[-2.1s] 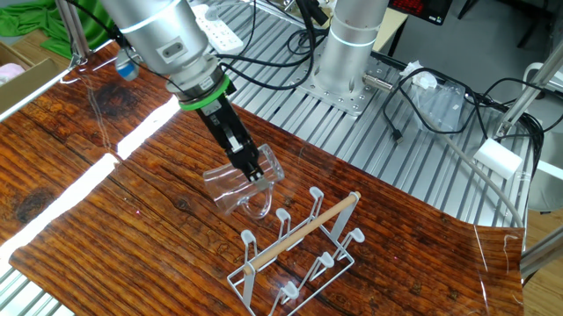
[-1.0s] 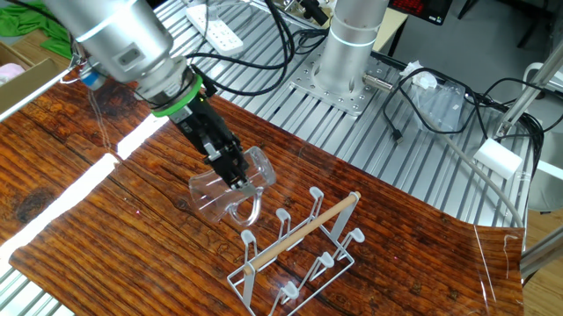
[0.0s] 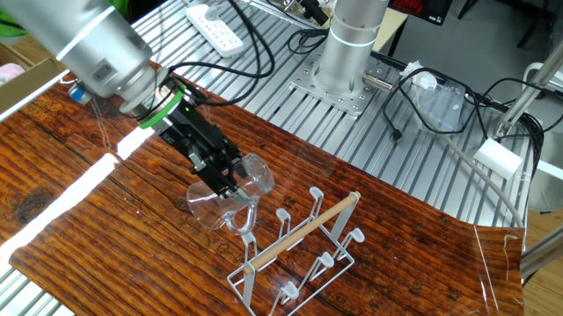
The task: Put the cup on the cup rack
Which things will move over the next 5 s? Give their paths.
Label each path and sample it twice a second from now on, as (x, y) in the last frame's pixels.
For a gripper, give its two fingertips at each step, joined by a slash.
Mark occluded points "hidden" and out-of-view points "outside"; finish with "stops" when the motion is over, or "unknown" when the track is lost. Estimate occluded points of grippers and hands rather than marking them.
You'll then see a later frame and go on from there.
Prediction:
gripper: (250, 202)/(252, 176) (249, 203)/(252, 177) (248, 203)/(253, 177) (246, 202)/(255, 176) (245, 202)/(257, 177) (243, 202)/(257, 177) (243, 201)/(259, 178) (242, 200)/(260, 176) (242, 196)/(261, 173) (239, 195)/(259, 171) (233, 202)/(255, 178)

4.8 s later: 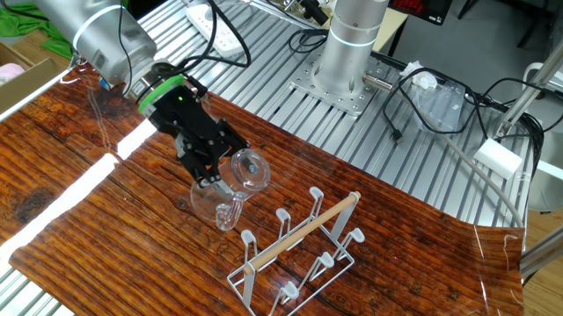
clear plastic cup with handle: (230, 187) (222, 196) (219, 200) (218, 201) (217, 202) (215, 204) (216, 204) (217, 202) (218, 203) (223, 208) (235, 213)
gripper: (237, 197)/(258, 174) (228, 209)/(250, 185) (222, 214)/(247, 190) (223, 214)/(248, 189) (223, 215)/(246, 190) (226, 213)/(247, 189) (226, 213)/(244, 190) (225, 215)/(243, 191) (225, 214)/(244, 191) (230, 220)/(254, 194) (235, 227)/(262, 197)

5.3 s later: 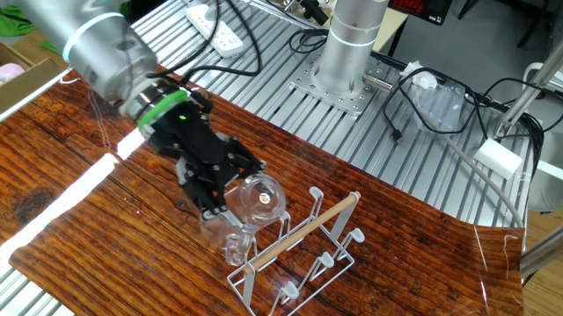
clear plastic cup with handle: (243, 216) (245, 221) (245, 227) (246, 233) (247, 233) (245, 233) (245, 231) (244, 234) (240, 245) (243, 250) (244, 251)
gripper: (246, 230)/(273, 200) (246, 236)/(275, 206) (247, 243)/(277, 213) (249, 247)/(279, 218) (251, 247)/(279, 219) (247, 247)/(275, 219) (249, 245)/(276, 217) (250, 245)/(277, 216) (247, 246)/(278, 213) (240, 248)/(278, 208) (236, 250)/(273, 210)

